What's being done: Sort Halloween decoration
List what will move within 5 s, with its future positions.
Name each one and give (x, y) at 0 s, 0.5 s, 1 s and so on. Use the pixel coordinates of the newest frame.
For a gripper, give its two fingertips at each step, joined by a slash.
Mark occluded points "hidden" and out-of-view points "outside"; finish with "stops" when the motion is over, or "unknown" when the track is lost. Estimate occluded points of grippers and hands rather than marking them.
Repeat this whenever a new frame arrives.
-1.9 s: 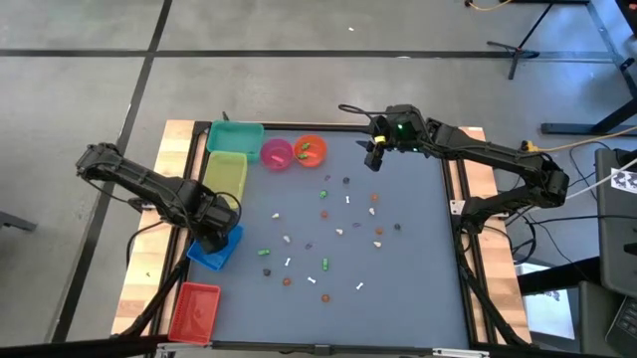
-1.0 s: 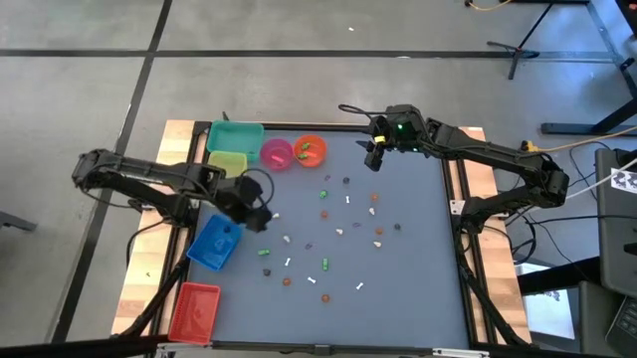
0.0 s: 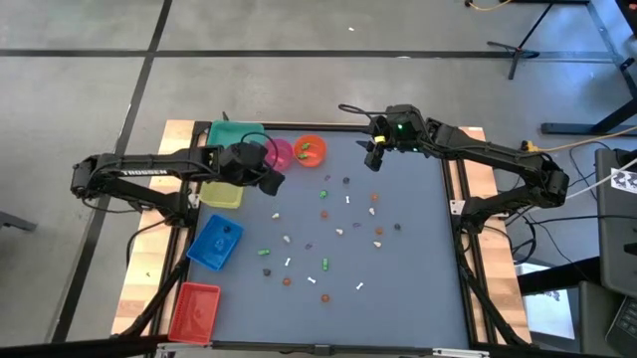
robot's left gripper: (279, 174)/(285, 178) (277, 165)/(283, 171) (278, 167)/(283, 175) (277, 166)/(283, 174) (277, 164)/(283, 172) (280, 175)/(284, 183) (287, 179)/(290, 188) (292, 190)/(294, 199) (293, 204)/(294, 213) (310, 222)/(311, 232) (309, 240)/(310, 250)

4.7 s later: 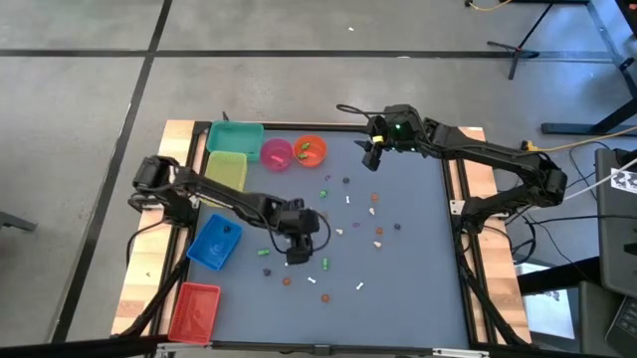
robot's left gripper: (312, 232)/(312, 242) (310, 241)/(311, 251) (310, 242)/(311, 251) (310, 244)/(310, 249) (310, 245)/(310, 247) (310, 246)/(310, 247) (309, 245)/(309, 246) (310, 238)/(310, 239) (307, 196)/(308, 197) (295, 155)/(295, 156) (283, 139)/(284, 140)
robot's right gripper: (356, 141)/(361, 132) (351, 149)/(355, 140) (351, 150)/(354, 141) (350, 150)/(354, 141) (351, 150)/(354, 141) (351, 150)/(354, 141) (351, 150)/(354, 141) (351, 150)/(354, 141) (350, 150)/(354, 141) (350, 150)/(354, 141) (346, 158)/(349, 149)

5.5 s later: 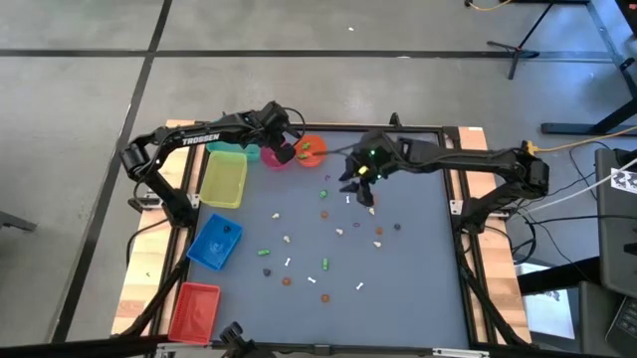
robot's right gripper: (340, 192)/(340, 182) (338, 208)/(336, 197) (328, 194)/(328, 183) (325, 193)/(324, 183) (324, 199)/(323, 190) (325, 199)/(324, 190) stops

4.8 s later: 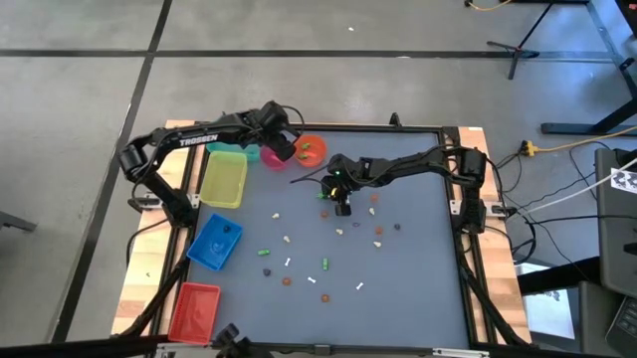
small green decoration: (322, 195) (322, 195) (322, 195) (322, 195) (322, 194) (319, 187) (315, 181) (306, 171) (308, 151) stops
robot's left gripper: (279, 133)/(284, 138) (270, 127)/(275, 133) (254, 143)/(259, 148) (234, 155)/(240, 161) (230, 150)/(236, 155) (230, 150)/(236, 155) (231, 150)/(237, 155) (231, 150)/(237, 155) (231, 149)/(237, 155) (233, 153)/(239, 158) (231, 185)/(236, 189)
robot's right gripper: (326, 196)/(326, 194) (326, 196)/(326, 194) (326, 196)/(326, 194) (326, 196)/(326, 194) (326, 195)/(326, 194) (324, 189)/(324, 188) (322, 183)/(322, 181) (310, 172)/(310, 170) (314, 152)/(315, 151) (314, 149)/(314, 147) (316, 150)/(318, 143)

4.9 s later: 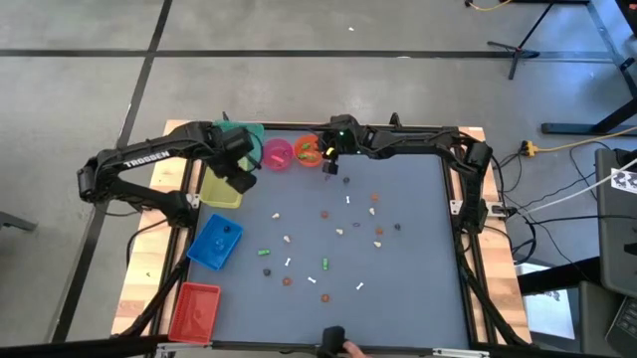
robot's left gripper: (235, 177)/(240, 182) (225, 211)/(231, 215) (220, 223)/(226, 228) (217, 228)/(226, 234) (222, 234)/(231, 239) (224, 228)/(233, 233) (223, 228)/(232, 233) (225, 229)/(231, 232) (226, 230)/(229, 232) (229, 233)/(232, 235) (225, 229)/(228, 231)

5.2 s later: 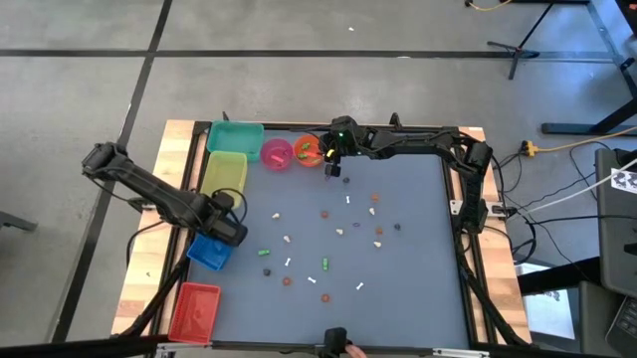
robot's left gripper: (221, 225)/(224, 226) (221, 207)/(224, 209) (221, 195)/(224, 197) (219, 186)/(222, 188) (230, 174)/(233, 176) (245, 132)/(248, 134) (236, 121)/(241, 124) (237, 123)/(246, 126) (265, 146)/(271, 151) (282, 191)/(286, 197) (297, 239)/(299, 246)
robot's right gripper: (319, 153)/(320, 145) (319, 153)/(320, 145) (319, 153)/(320, 145) (319, 153)/(320, 145) (318, 153)/(320, 146) (318, 153)/(320, 146) (318, 153)/(320, 146) (318, 153)/(320, 146) (326, 148)/(327, 140) (341, 155)/(341, 147) (339, 158)/(340, 150)

